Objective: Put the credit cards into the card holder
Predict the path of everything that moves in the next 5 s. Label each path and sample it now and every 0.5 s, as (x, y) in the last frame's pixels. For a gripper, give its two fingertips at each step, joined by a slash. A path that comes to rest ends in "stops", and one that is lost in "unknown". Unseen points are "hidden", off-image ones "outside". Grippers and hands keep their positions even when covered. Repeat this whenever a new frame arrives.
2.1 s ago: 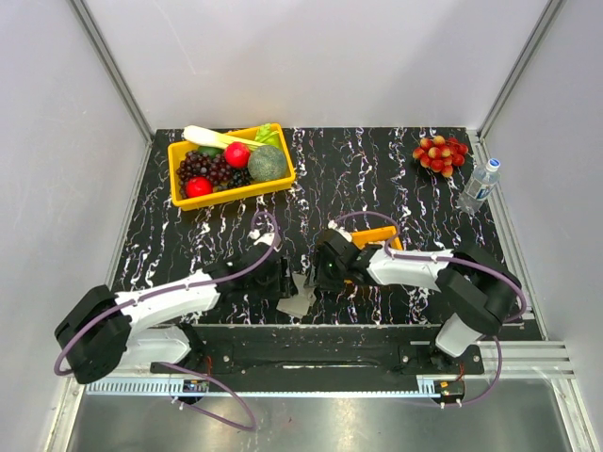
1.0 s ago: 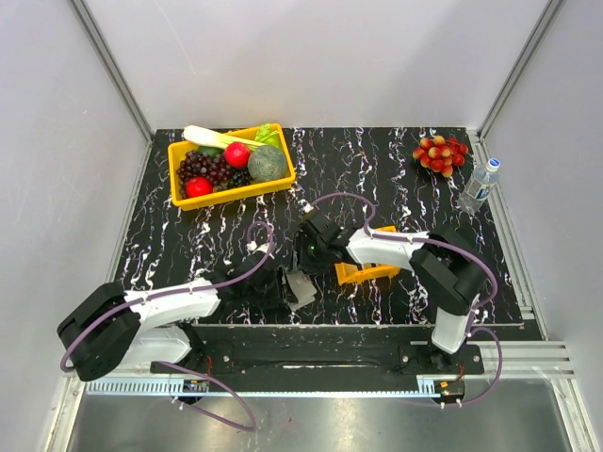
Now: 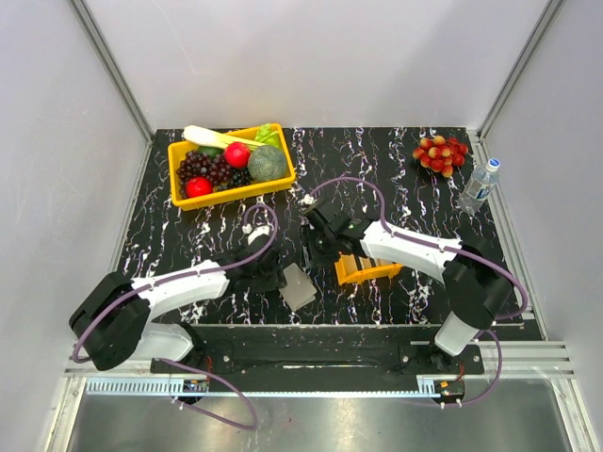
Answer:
right gripper: (310, 267)/(305, 263) (310, 272)/(305, 269) (307, 278)/(300, 276) (311, 278)/(304, 276) (313, 278)/(306, 276) (314, 278)/(307, 276) (314, 278)/(307, 276) (314, 278)/(307, 276) (314, 279)/(307, 277) stops

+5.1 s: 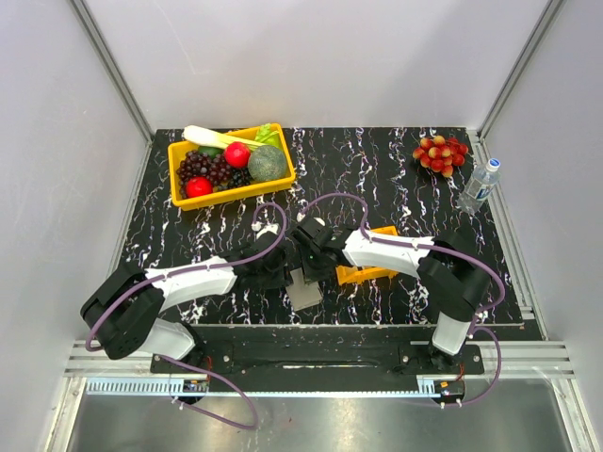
right gripper: (311, 282)/(305, 281) (311, 282)/(305, 281) (311, 282)/(305, 281) (309, 281)/(304, 282) (307, 278)/(301, 280) (309, 270)/(301, 267) (317, 276)/(310, 274) (321, 283)/(313, 281) (319, 287)/(311, 287) (318, 284)/(310, 284) (320, 278)/(311, 275)

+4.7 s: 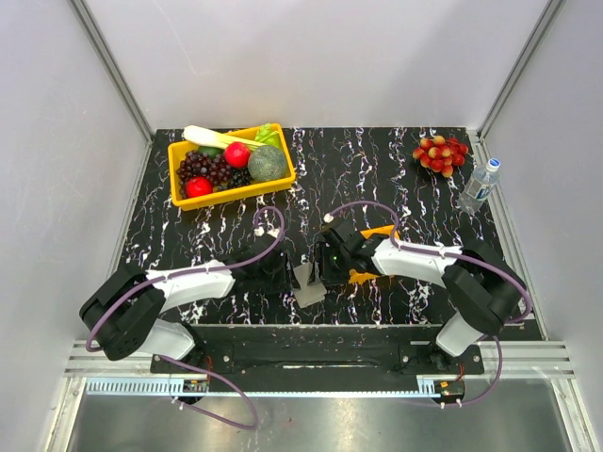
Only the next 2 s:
small orange bin: (371, 255) (369, 255) (366, 254) (366, 254) (361, 245)
left gripper: (299, 287)/(291, 266) (297, 282)/(292, 262) (288, 271)/(280, 249) (286, 265)/(279, 242) (284, 265)/(278, 241)
right gripper: (318, 282)/(310, 282) (320, 275)/(312, 271) (353, 291)/(344, 284) (375, 284)/(365, 278) (377, 264)/(364, 260)

